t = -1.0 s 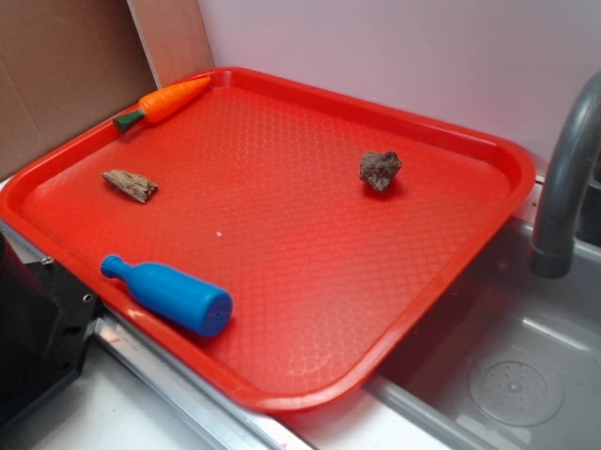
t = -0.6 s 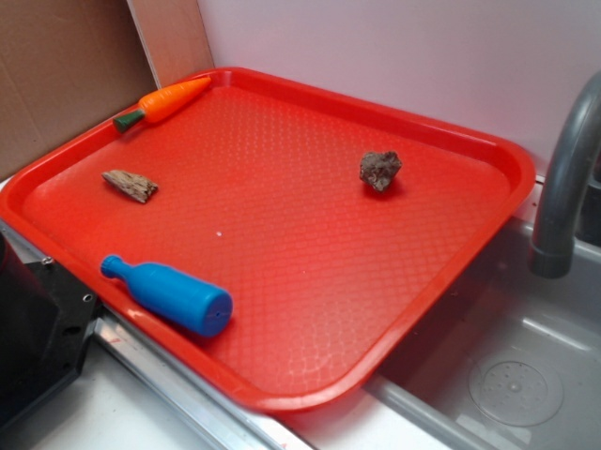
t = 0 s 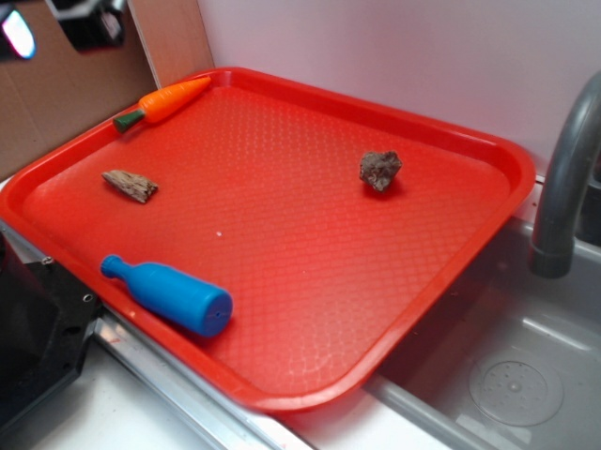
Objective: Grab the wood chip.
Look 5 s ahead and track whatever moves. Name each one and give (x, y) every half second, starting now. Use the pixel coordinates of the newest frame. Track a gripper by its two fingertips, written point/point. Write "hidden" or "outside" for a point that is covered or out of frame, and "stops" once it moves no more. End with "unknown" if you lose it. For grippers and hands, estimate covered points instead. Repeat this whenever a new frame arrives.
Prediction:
brown wood chip: (131, 186) (131, 186) (134, 188) (136, 187) (126, 202) (134, 199) (136, 199) (136, 199) (130, 197) (139, 212) (139, 219)
robot's right gripper: (33, 60)/(104, 49) (64, 143)/(131, 116) (111, 190)/(171, 168) (124, 196)/(163, 181) (123, 182)/(155, 174) (170, 56)/(188, 56) (131, 40)/(164, 43) (112, 127)/(173, 129) (130, 190)/(187, 196) (111, 211)/(168, 217) (135, 218)/(194, 225)

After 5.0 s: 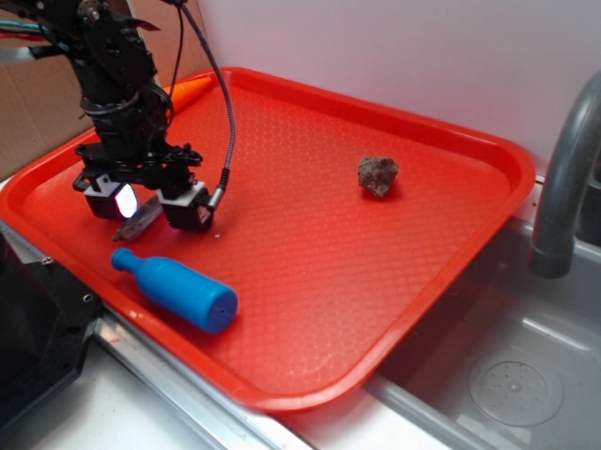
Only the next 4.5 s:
brown wood chip: (139, 219) (143, 231) (141, 232) (142, 232) (142, 232) (142, 232) (142, 232) (138, 229) (135, 228) (121, 232)
robot's right gripper: (135, 218)/(194, 225) (154, 223)/(191, 226) (149, 194)/(173, 198) (178, 60)/(193, 61) (135, 142)/(176, 147) (131, 214)/(185, 227) (106, 239)/(160, 253) (119, 244)/(164, 256) (132, 244)/(161, 252) (128, 245)/(157, 253)

